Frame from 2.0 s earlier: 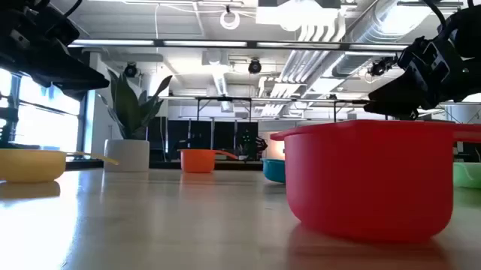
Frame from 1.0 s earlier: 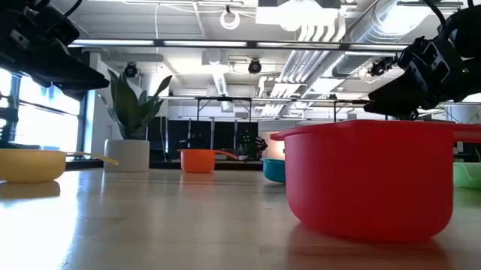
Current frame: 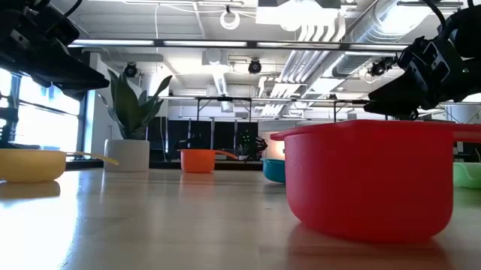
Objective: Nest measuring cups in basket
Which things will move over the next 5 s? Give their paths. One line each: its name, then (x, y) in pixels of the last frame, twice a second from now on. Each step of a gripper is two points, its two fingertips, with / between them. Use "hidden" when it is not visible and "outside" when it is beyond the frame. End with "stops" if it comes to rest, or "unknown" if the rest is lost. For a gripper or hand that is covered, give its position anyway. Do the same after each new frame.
robot's left gripper: (108, 83)/(104, 79) (108, 83)/(104, 79) (108, 83)/(104, 79) (108, 84)/(105, 79) (108, 85)/(106, 78) (112, 82)/(111, 75) (120, 35)/(117, 27) (149, 13)/(149, 7) (188, 16)/(190, 12) (212, 55)/(216, 53) (232, 83)/(238, 83)

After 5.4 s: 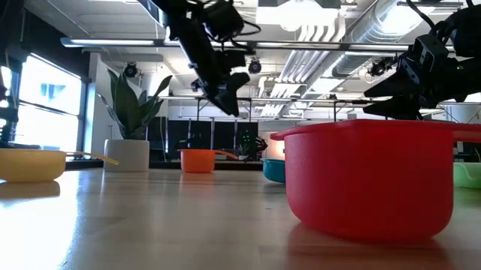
orange measuring cup: (201, 160) (201, 160) (201, 160) (201, 160) (201, 160) (200, 160) (198, 158) (189, 146) (186, 140) (192, 141) (196, 143)
robot's left gripper: (230, 113)/(235, 114) (217, 131)/(223, 133) (207, 134)/(214, 136) (205, 138)/(212, 139) (201, 158)/(208, 160) (205, 162)/(207, 163) (208, 160)/(208, 161) (197, 142)/(197, 142) (180, 147)/(180, 147) (194, 144)/(193, 144) (185, 143)/(184, 143)

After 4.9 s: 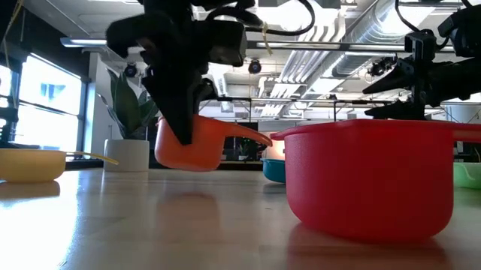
orange measuring cup: (196, 142) (197, 150) (198, 159) stops
robot's left gripper: (188, 143)/(187, 143) (189, 160)/(188, 160) (192, 161)/(188, 161) (199, 152)/(191, 150) (199, 134)/(191, 132) (200, 116)/(195, 115) (208, 71)/(205, 68) (187, 13)/(185, 7) (146, 7)/(141, 1) (124, 27)/(118, 20) (118, 36)/(112, 30)
robot's right gripper: (362, 94)/(364, 113) (363, 93)/(364, 113) (363, 94)/(365, 113) (363, 94)/(365, 113) (362, 84)/(362, 103) (367, 29)/(360, 51) outside/(352, 3) outside/(334, 24) outside/(317, 21) outside (294, 8)/(297, 46)

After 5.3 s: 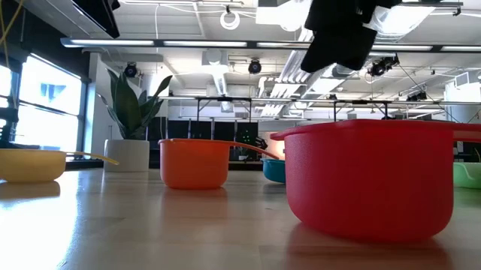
red measuring cup: (373, 176) (373, 176) (373, 176) (379, 174) (361, 155) (289, 113) (217, 71) (202, 80) (205, 110) (207, 126) (205, 142)
robot's right gripper: (312, 34)/(307, 70) (322, 83)/(314, 107) (337, 139)/(329, 152) (360, 159)/(352, 167) (351, 161)/(351, 162) (269, 92)/(269, 92) (216, 69)/(216, 69) (210, 94)/(210, 94) (208, 117)/(208, 117) (210, 127)/(210, 127) (209, 126)/(211, 128)

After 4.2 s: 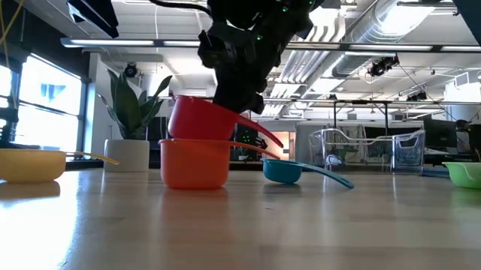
red measuring cup: (207, 124) (207, 127) (204, 151) (203, 156) stops
yellow measuring cup: (35, 164) (35, 164) (35, 164) (35, 164) (35, 164) (35, 164) (35, 164) (35, 164) (35, 164) (35, 164) (44, 156)
robot's left gripper: (118, 36)/(118, 27) (118, 36)/(118, 27) (118, 36)/(118, 27) (118, 36)/(118, 27) (118, 36)/(117, 27) (118, 36)/(117, 27) (107, 37)/(105, 26) (69, 70)/(71, 62) (28, 115)/(33, 111) (31, 136)/(38, 133) (49, 152)/(56, 151)
robot's right gripper: (209, 125)/(209, 125) (211, 128)/(211, 128) (209, 125)/(211, 129) (238, 138)/(241, 141) (252, 144)/(255, 147) (252, 141)/(256, 145) (244, 129)/(248, 133) (213, 68)/(217, 73) (202, 34)/(207, 40) (204, 37)/(209, 43) (204, 37)/(210, 43)

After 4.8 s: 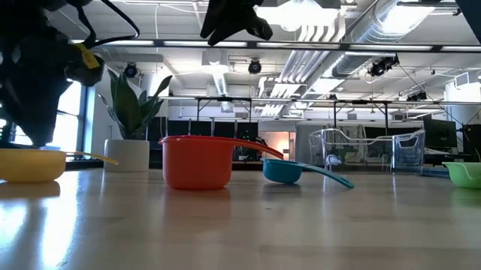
yellow measuring cup: (35, 164) (58, 143) (81, 123) (104, 102) (167, 71) (193, 73) (196, 97) (198, 121) (199, 130) (199, 138) (200, 147)
robot's left gripper: (46, 144)/(53, 142) (47, 161)/(53, 161) (51, 160)/(51, 160) (106, 96)/(106, 96) (181, 42)/(181, 42) (198, 74)/(198, 73) (201, 104)/(201, 104) (199, 118)/(199, 117) (197, 116)/(198, 111) (190, 49)/(190, 41) (178, 20)/(179, 13)
robot's right gripper: (204, 37)/(209, 43) (205, 38)/(210, 44) (205, 38)/(211, 44) (215, 25)/(221, 30) outside outside/(231, 2) outside/(232, 4) outside/(233, 4) outside/(234, 5) (266, 19)/(270, 22) (277, 0)/(280, 5)

